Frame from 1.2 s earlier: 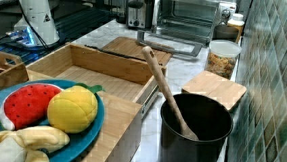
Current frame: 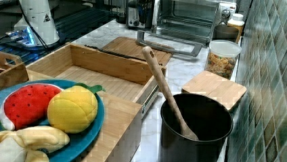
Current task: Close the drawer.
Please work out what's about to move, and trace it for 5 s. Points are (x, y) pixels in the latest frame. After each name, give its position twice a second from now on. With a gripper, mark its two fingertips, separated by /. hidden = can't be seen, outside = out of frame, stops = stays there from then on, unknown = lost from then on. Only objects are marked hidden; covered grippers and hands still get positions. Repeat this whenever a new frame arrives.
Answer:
wooden drawer with black handle: (100, 76) (100, 76) (100, 76) (97, 77) (94, 80) (90, 82) (73, 96) (53, 112) (48, 115) stops
black robot gripper: (141, 23)/(144, 23) (142, 35)/(145, 36) (139, 47)/(142, 47) (132, 54)/(135, 54) (127, 58)/(130, 59) (122, 62)/(125, 63) (108, 73)/(111, 74) (92, 85)/(96, 86) (88, 88)/(92, 89) stops

